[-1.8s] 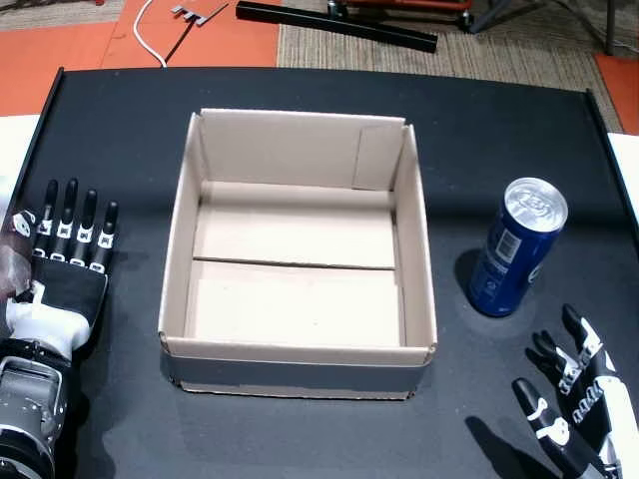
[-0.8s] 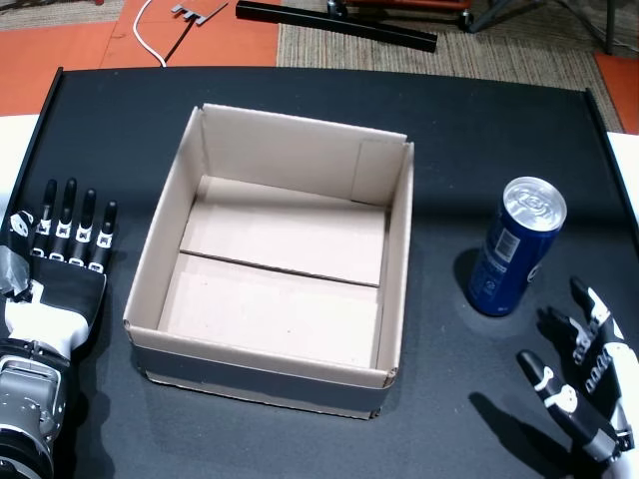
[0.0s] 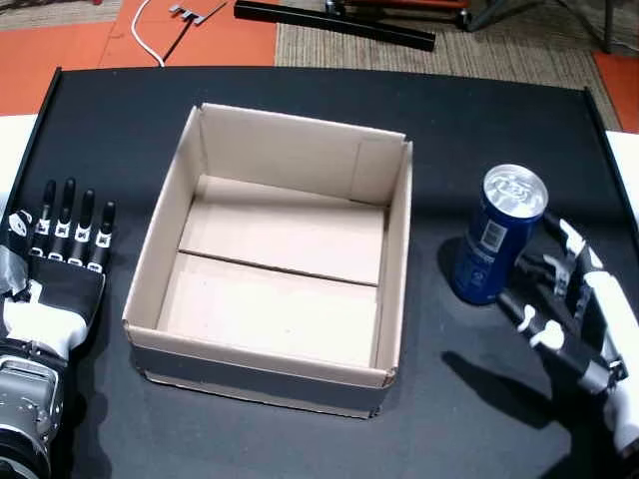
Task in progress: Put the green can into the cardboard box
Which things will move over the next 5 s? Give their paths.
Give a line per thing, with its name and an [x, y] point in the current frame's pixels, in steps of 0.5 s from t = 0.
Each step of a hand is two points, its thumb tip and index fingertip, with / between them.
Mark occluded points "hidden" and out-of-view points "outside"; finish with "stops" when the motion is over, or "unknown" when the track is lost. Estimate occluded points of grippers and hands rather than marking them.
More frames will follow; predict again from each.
blue soda can: [498, 235] [497, 234] [496, 234] [493, 232] [483, 230] [483, 229] [483, 229] [483, 229] [482, 229] [482, 229] [491, 229]
right robot hand: [500, 296]/[545, 215] [515, 257]/[553, 186] [521, 247]/[560, 181] [467, 219]/[503, 145] [453, 217]/[486, 148] [451, 200]/[485, 141] [451, 187]/[487, 136] [447, 185]/[485, 139] [438, 193]/[474, 147] [434, 203]/[471, 154] [449, 199]/[463, 169]

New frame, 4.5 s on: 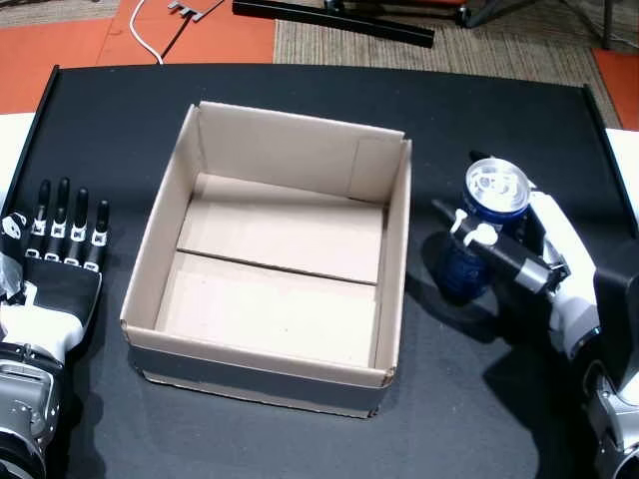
blue soda can: [482, 229] [491, 229] [498, 233] [507, 217] [515, 161] [527, 76] [546, 28] [502, 30] [415, 55] [329, 80] [300, 110]
left robot hand: [18, 215]/[45, 182] [19, 215]/[45, 181] [20, 214]/[46, 181] [20, 212]/[46, 179] [21, 210]/[47, 177] [25, 208]/[50, 175] [26, 207]/[50, 175] [27, 206]/[50, 174] stops
right robot hand: [434, 203]/[471, 154] [449, 199]/[463, 169] [459, 198]/[460, 179] [467, 204]/[470, 178] [471, 168]/[472, 139] [477, 83]/[472, 53] [478, 28]/[484, 9] [425, 35]/[436, 14] [341, 72]/[347, 37] [256, 110]/[258, 60] [227, 140]/[231, 86]

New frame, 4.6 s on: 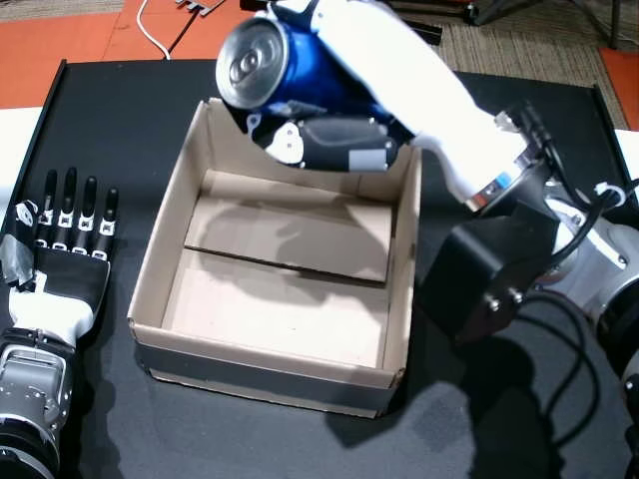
blue soda can: [312, 85] [297, 116] [282, 147] [275, 183] [281, 226] [260, 242] [240, 234] [253, 225] [264, 218] stops
right robot hand: [240, 118]/[241, 65] [224, 145]/[228, 92] [209, 173]/[215, 119] [205, 209]/[214, 148] [219, 256]/[229, 181] [207, 243]/[220, 131] [202, 252]/[203, 128] [228, 194]/[245, 57] [266, 136]/[307, 0] [373, 81]/[444, 0] [467, 86]/[526, 0]

